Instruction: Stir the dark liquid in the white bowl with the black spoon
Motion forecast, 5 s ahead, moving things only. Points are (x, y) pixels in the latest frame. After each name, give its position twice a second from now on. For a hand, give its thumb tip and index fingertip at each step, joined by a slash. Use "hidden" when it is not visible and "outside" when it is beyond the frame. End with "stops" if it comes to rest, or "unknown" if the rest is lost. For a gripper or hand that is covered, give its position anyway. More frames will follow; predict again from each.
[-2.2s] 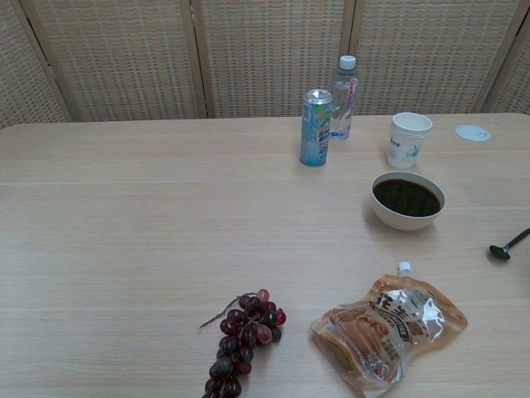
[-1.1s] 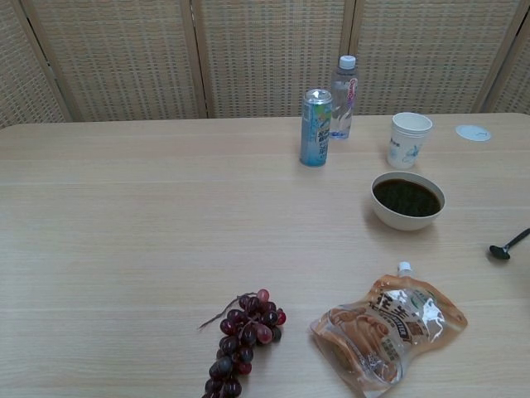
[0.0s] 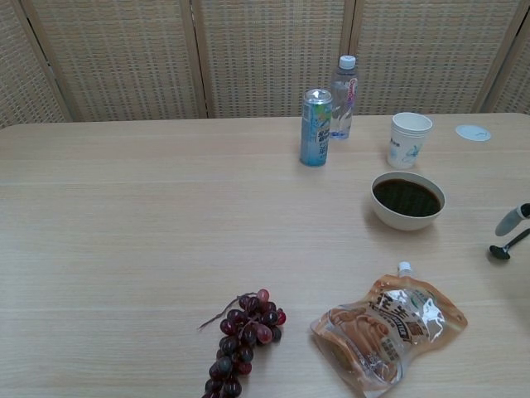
black plastic spoon: (510, 245) (510, 245) (510, 245) (492, 231) (495, 253) (495, 256) (495, 257) (496, 261) stops
five-fingered robot hand: (528, 255)/(498, 233) (528, 269)/(499, 248) (528, 272)/(491, 251) (528, 276)/(493, 259) (528, 273)/(524, 252) (528, 263)/(505, 250) (523, 257)/(485, 251) (518, 258)/(480, 253) (518, 256)/(483, 247) (510, 272)/(494, 247) (485, 266)/(481, 252)

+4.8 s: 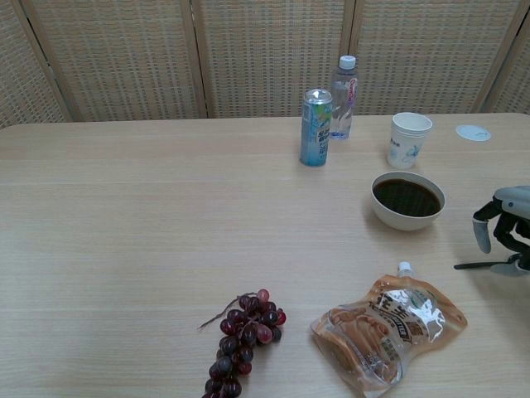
black plastic spoon: (497, 264) (497, 264) (497, 264) (497, 264) (497, 264) (496, 263) (496, 261) (496, 259) (485, 239) (443, 197) (408, 174)
five-fingered robot hand: (492, 268)/(487, 251) (474, 263)/(472, 254) (475, 265)/(474, 255) (474, 266)/(470, 256) (472, 269)/(467, 260) (470, 269)/(467, 262) (470, 267)/(468, 262) (472, 265)/(469, 260) (461, 236)/(458, 231) (426, 177)/(423, 170) (394, 150)/(392, 144)

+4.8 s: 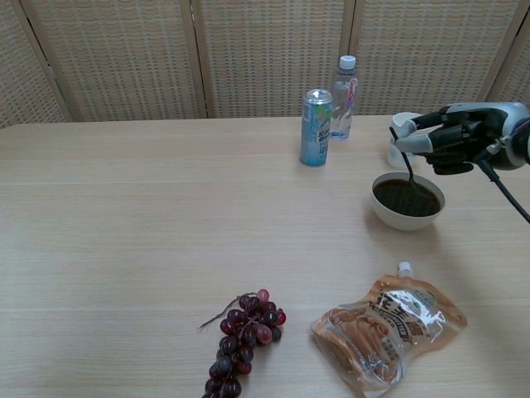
black plastic spoon: (411, 171) (404, 179) (401, 187) (407, 194) (390, 196) (394, 195) (386, 192) (394, 192) (391, 185) (390, 191) (397, 187)
five-fingered robot hand: (397, 144)/(395, 138) (388, 159)/(387, 153) (382, 172)/(383, 167) (386, 181)/(387, 176) (368, 185)/(368, 180) (372, 185)/(372, 180) (364, 182)/(363, 177) (371, 182)/(371, 177) (370, 174)/(369, 169) (368, 180)/(367, 175) (375, 176)/(374, 171)

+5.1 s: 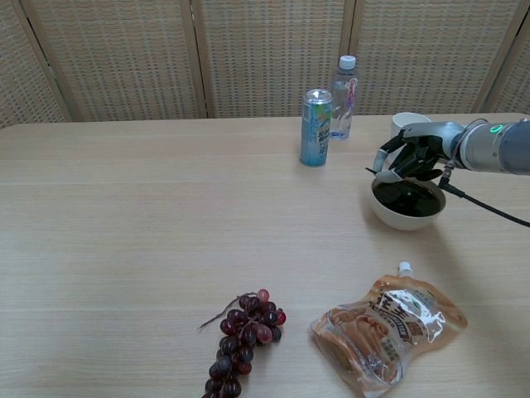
black plastic spoon: (398, 186) (400, 193) (396, 188) (400, 193) (397, 187) (407, 192) (409, 204) stops
five-fingered robot hand: (377, 175)/(376, 170) (377, 185)/(377, 179) (373, 179)/(373, 173) (378, 185)/(377, 179) (375, 177)/(374, 172) (385, 182)/(384, 177) (387, 199)/(383, 183) (390, 177)/(387, 157) (455, 136)/(453, 114) outside outside

